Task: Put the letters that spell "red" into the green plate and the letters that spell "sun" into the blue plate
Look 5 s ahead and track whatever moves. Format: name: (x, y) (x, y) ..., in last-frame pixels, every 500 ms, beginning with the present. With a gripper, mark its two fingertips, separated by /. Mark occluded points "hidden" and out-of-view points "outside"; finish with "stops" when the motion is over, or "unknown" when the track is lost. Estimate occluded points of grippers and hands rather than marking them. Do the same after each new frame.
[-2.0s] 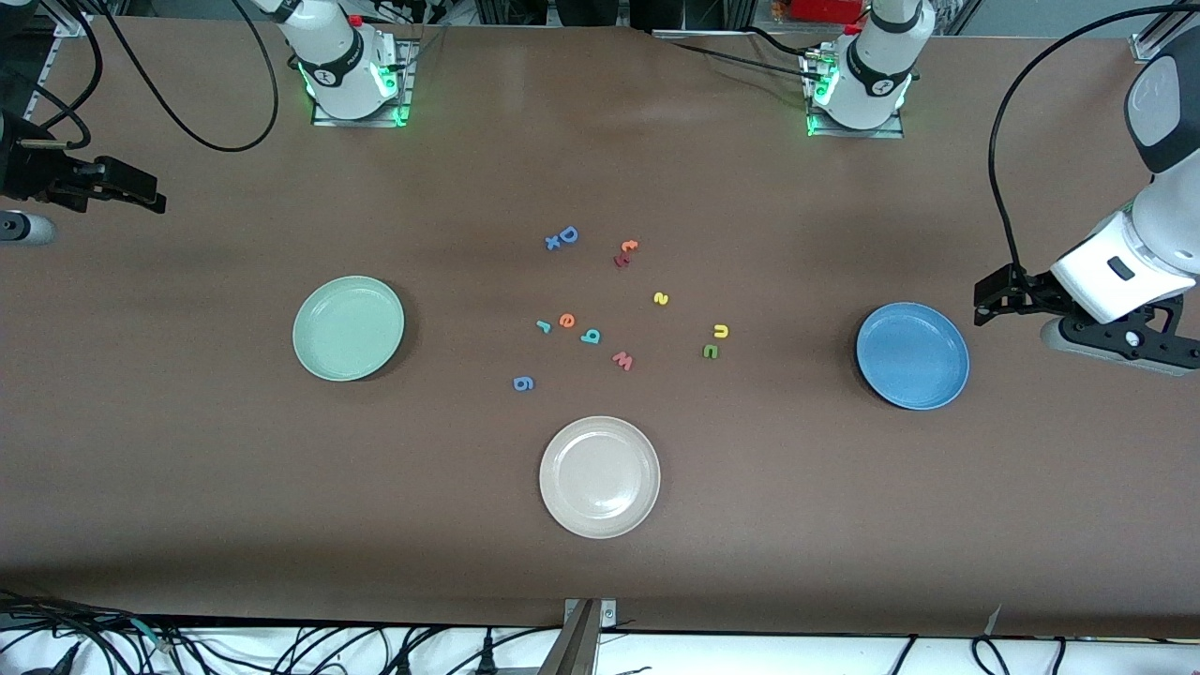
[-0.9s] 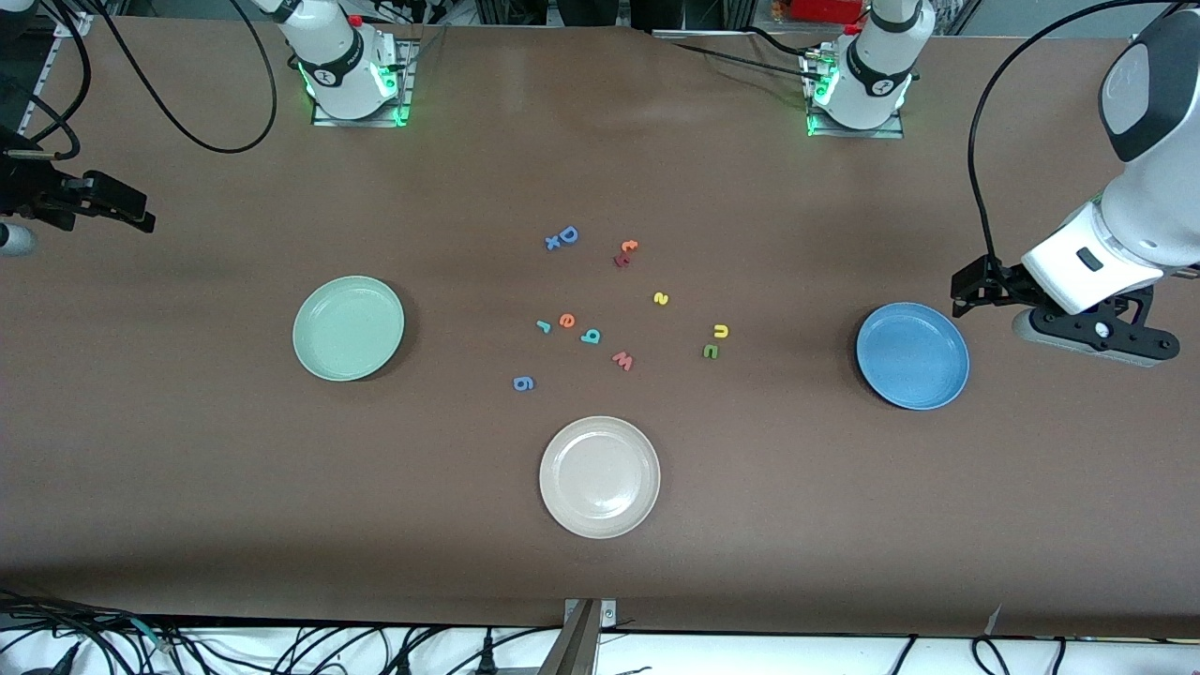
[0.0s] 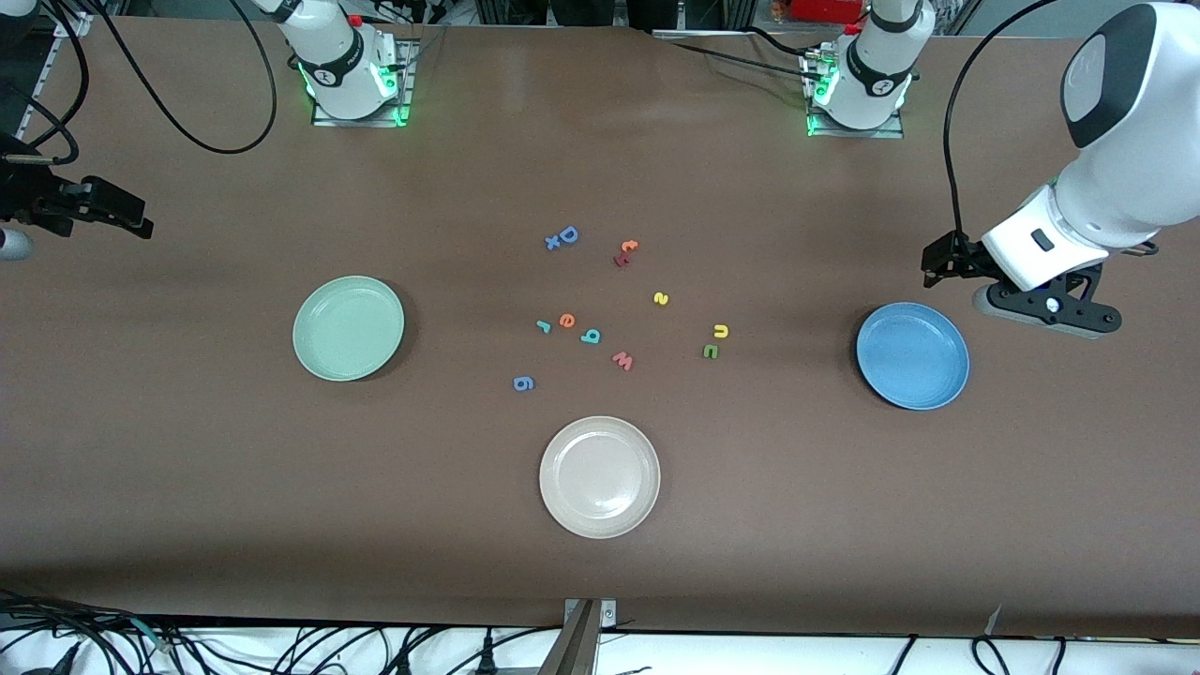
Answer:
robot's right gripper: (74, 231)/(148, 233) (75, 230)/(149, 233) (76, 231)/(149, 233) (76, 231)/(149, 233) (77, 231)/(151, 233) (77, 232)/(151, 234) (77, 242)/(151, 244) (82, 243)/(154, 244) (82, 242)/(153, 243) (82, 241)/(154, 243) (106, 231)/(176, 231)

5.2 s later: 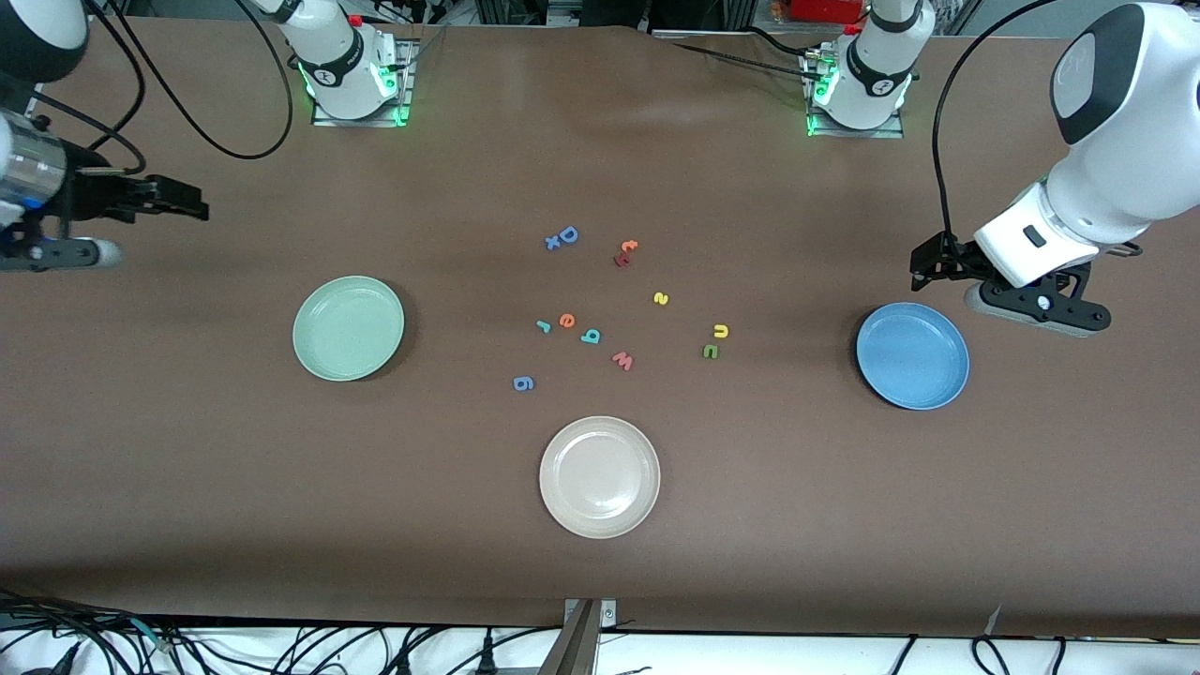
robot's left gripper: (917, 283)/(984, 300) (916, 284)/(984, 301) (913, 283)/(980, 300) (852, 295)/(910, 313) (800, 306)/(855, 320) (770, 322)/(822, 333) (736, 325)/(786, 330) (720, 328)/(768, 330) (705, 325)/(751, 325) (700, 323)/(743, 323) (706, 325)/(735, 326)
robot's right gripper: (135, 218)/(203, 216) (269, 255)/(333, 258) (436, 294)/(488, 315) (537, 296)/(570, 333) (575, 321)/(594, 363) (583, 324)/(600, 363) (590, 332)/(599, 353) (583, 331)/(589, 344) (511, 304)/(521, 318) (408, 309)/(421, 320) (359, 307)/(372, 317)

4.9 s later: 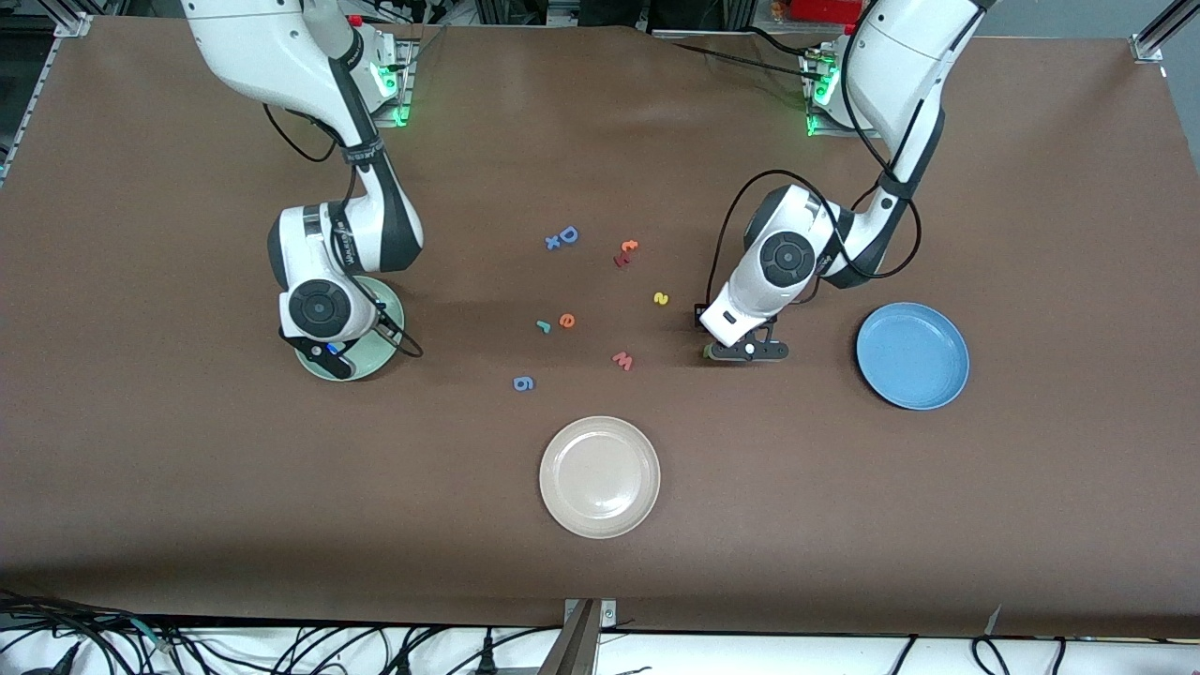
robot's left gripper: (706, 325)/(736, 326) (710, 328)/(738, 329) (714, 331)/(734, 331) (717, 332)/(730, 332) (766, 356)/(780, 358) (869, 372)/(884, 377) (895, 358)/(910, 363) (886, 359)/(919, 371) (776, 353)/(826, 367) (730, 343)/(779, 356) (703, 346)/(750, 355)
robot's right gripper: (362, 307)/(375, 317) (349, 299)/(375, 320) (404, 291)/(430, 322) (505, 298)/(526, 328) (554, 314)/(572, 342) (565, 305)/(583, 330) (561, 306)/(578, 330) (558, 312)/(572, 333) (551, 319)/(559, 331) (458, 307)/(470, 317) (347, 304)/(361, 312)

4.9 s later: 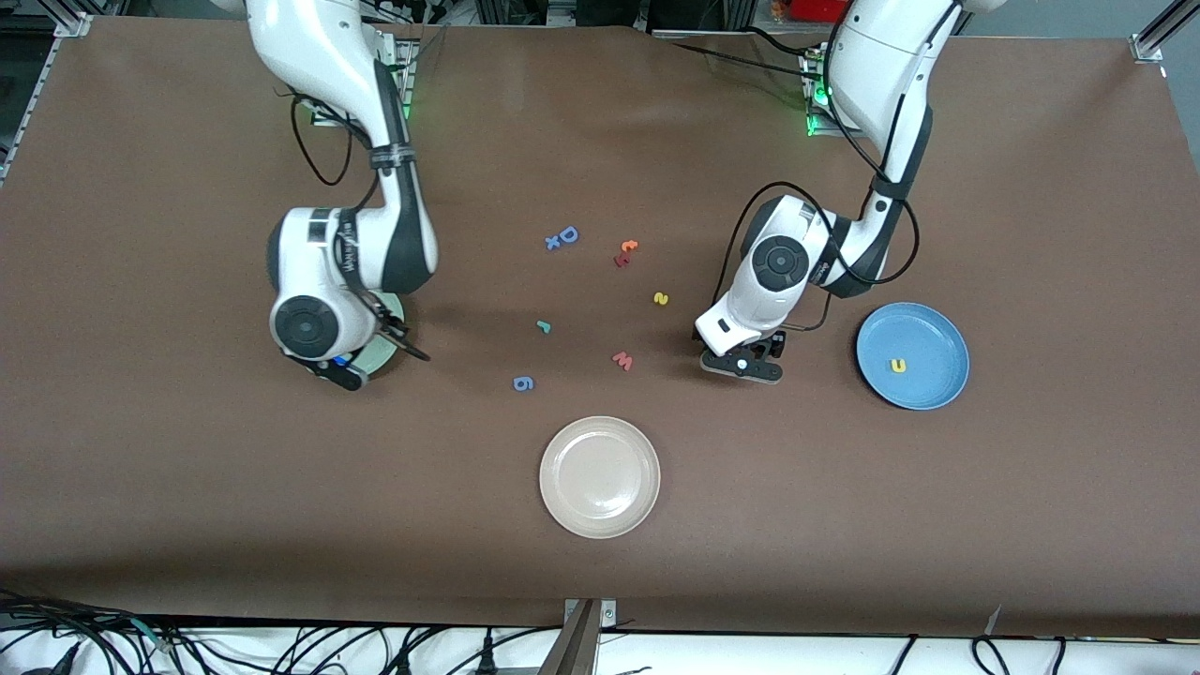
robot's left gripper: (706, 344)/(754, 354) (699, 346)/(745, 355) (698, 346)/(738, 354) (708, 352)/(721, 355) (742, 372)/(756, 376) (841, 392)/(855, 399) (910, 365)/(923, 373) (906, 346)/(918, 354) (907, 342)/(925, 353) (882, 339)/(924, 366) (803, 338)/(849, 359)
robot's right gripper: (371, 307)/(385, 315) (312, 306)/(326, 313) (313, 300)/(347, 317) (379, 298)/(416, 324) (485, 310)/(514, 339) (529, 318)/(552, 348) (533, 312)/(556, 340) (540, 321)/(550, 332) (478, 312)/(489, 323) (372, 311)/(387, 319) (340, 324)/(355, 331)

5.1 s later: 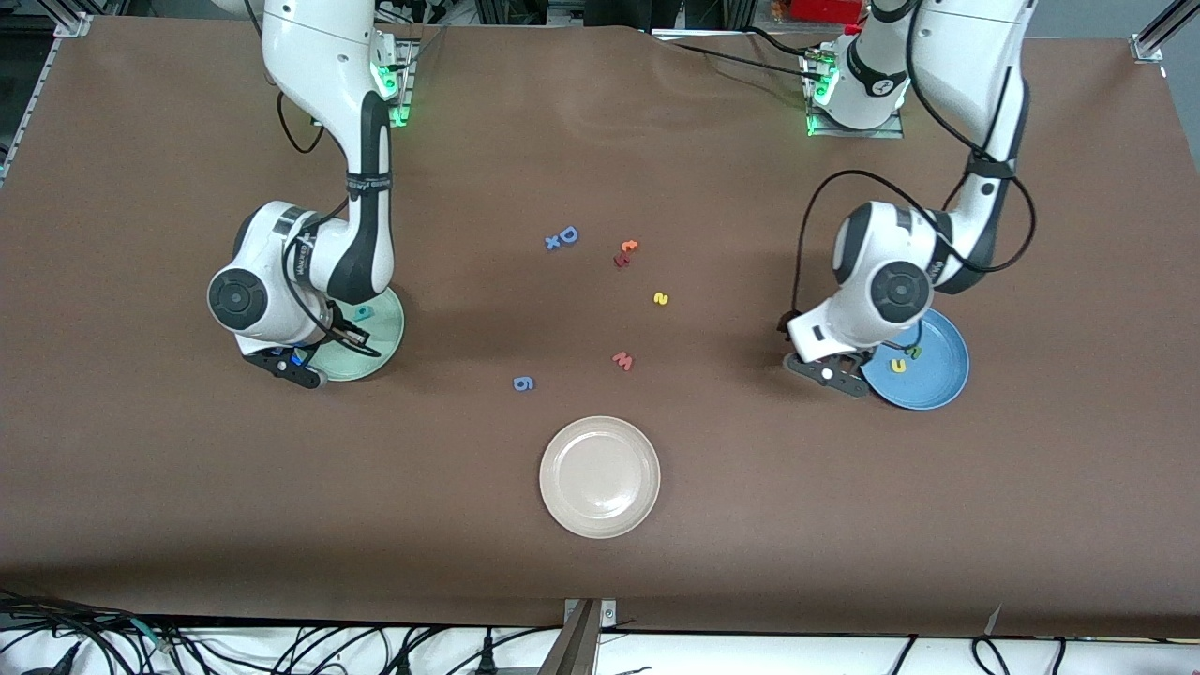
robot's left gripper: (788, 335)/(834, 354) (695, 306)/(742, 316) (648, 293)/(692, 304) (640, 299)/(681, 314) (645, 292)/(685, 309) (650, 294)/(679, 307) (656, 298)/(671, 304) (706, 336)/(721, 345) (843, 370)/(857, 383) (893, 346)/(909, 361) (890, 354)/(934, 389)
robot's right gripper: (340, 326)/(354, 333) (330, 319)/(364, 335) (314, 316)/(364, 335) (274, 293)/(332, 313) (268, 270)/(335, 282) (229, 280)/(296, 286) (169, 270)/(237, 275) (97, 237)/(167, 246) stops

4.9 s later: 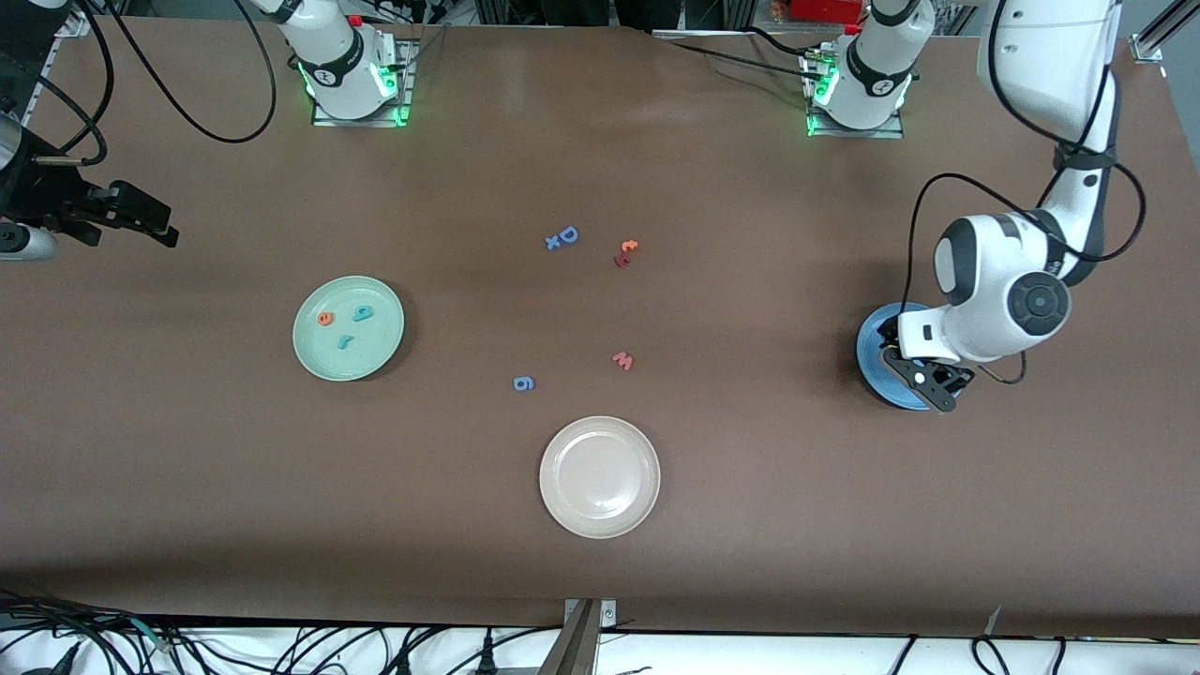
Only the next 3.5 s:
robot's left gripper: (885, 345)/(922, 378) (936, 356)/(995, 391) (970, 288)/(1046, 312) (977, 282)/(1052, 297) (994, 285)/(1071, 297) (993, 286)/(1071, 296) (984, 277)/(1067, 287) (992, 266)/(1074, 275)

